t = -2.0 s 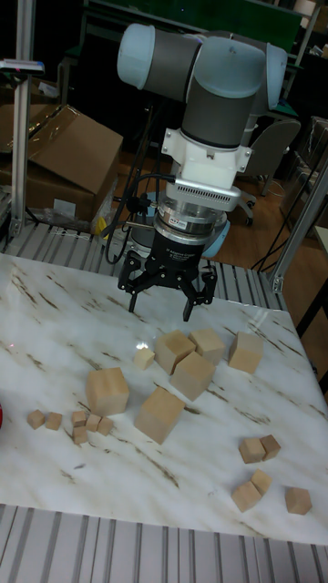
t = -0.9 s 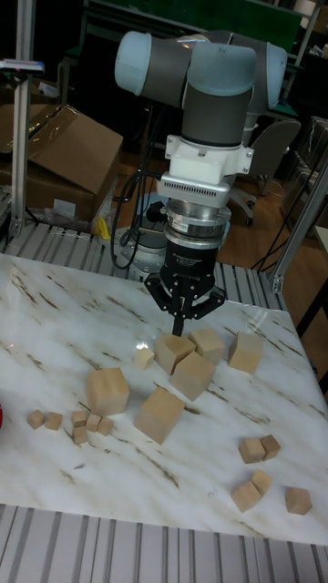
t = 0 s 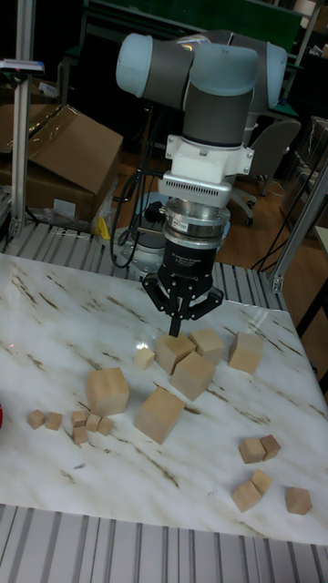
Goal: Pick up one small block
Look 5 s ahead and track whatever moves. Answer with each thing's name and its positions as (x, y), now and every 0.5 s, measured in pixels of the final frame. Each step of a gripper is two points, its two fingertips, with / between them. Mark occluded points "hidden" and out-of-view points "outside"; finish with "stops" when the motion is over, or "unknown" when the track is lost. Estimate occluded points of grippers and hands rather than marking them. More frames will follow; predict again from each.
black two-finger gripper: (171, 336)/(175, 337) (172, 336)/(176, 337) (172, 337)/(176, 338) (169, 337)/(173, 338) (163, 338)/(167, 339) (153, 338)/(157, 339) (150, 337)/(155, 338) (150, 338)/(154, 339) (128, 371)/(133, 372) (119, 394)/(123, 393) (118, 416)/(121, 413)

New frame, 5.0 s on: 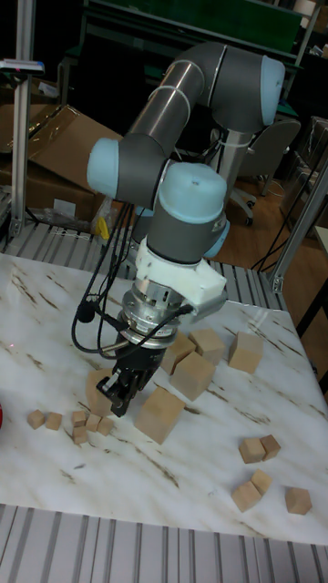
small wooden block: (105, 426) (105, 426) (105, 426) (105, 426) (105, 426) (103, 429) (102, 431) (102, 432) (102, 433) (105, 435) (106, 432)
black two-finger gripper: (118, 416)/(121, 413) (116, 428)/(119, 425) (113, 432)/(119, 425) (108, 434)/(119, 421) (103, 436)/(118, 418) (100, 437)/(113, 422) (97, 437)/(108, 425) (97, 438)/(109, 425) (98, 440)/(111, 426) (101, 443)/(112, 432) (103, 440)/(113, 430)

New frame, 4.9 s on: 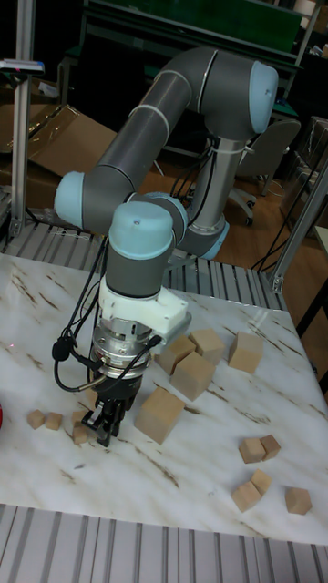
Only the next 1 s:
small wooden block: (107, 436) (104, 414) (102, 391)
black two-finger gripper: (104, 445)/(113, 435) (100, 422)/(111, 413) (97, 398)/(109, 390)

